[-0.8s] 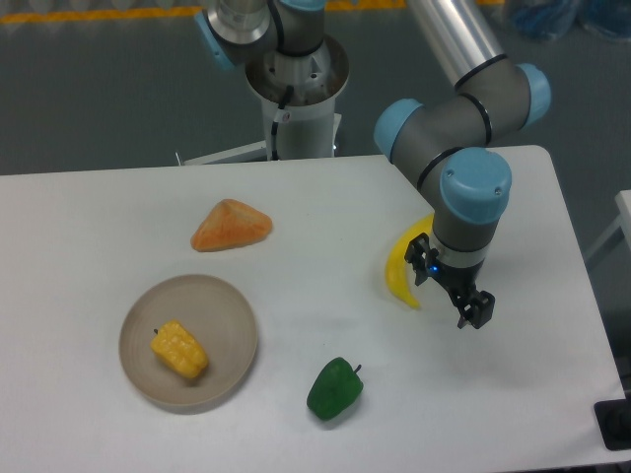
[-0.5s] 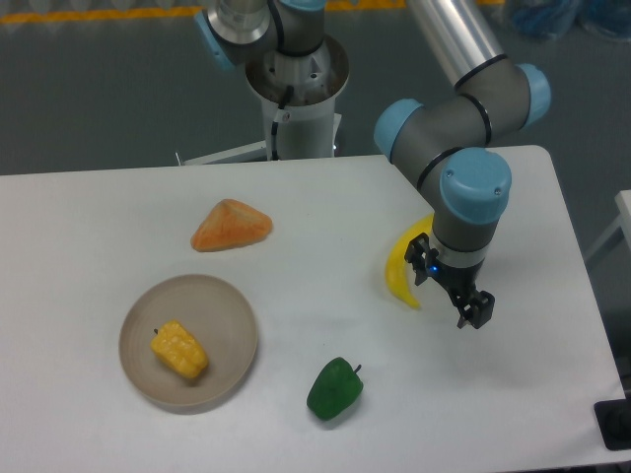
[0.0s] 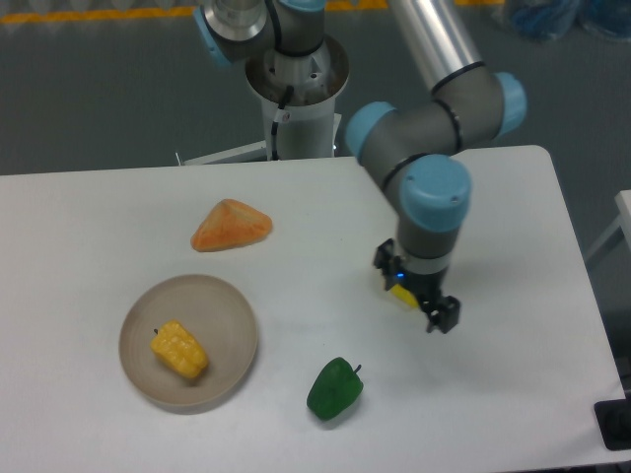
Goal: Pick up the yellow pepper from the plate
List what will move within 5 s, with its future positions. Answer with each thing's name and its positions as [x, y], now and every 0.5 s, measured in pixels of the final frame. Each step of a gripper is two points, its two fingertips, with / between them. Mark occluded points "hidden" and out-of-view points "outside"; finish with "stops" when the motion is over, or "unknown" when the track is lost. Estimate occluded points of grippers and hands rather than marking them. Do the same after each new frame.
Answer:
gripper: [435, 326]/[396, 287] [328, 311]/[287, 278] [242, 313]/[195, 290] [209, 315]/[154, 310] [197, 337]/[140, 338] [194, 339]/[138, 341] [196, 338]/[141, 340] [195, 336]/[139, 338] [196, 336]/[140, 338] [195, 337]/[141, 338] [185, 341]/[149, 340]

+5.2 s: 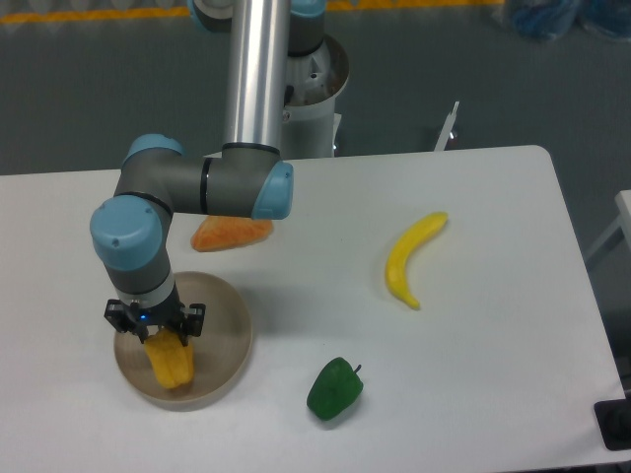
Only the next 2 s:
yellow pepper: [170, 358] [209, 346] [269, 330] [334, 312] [399, 294]
gripper: [181, 340]/[150, 339] [206, 330]/[180, 328] [289, 313]/[267, 310] [377, 293]/[357, 283] [422, 281]/[405, 268]

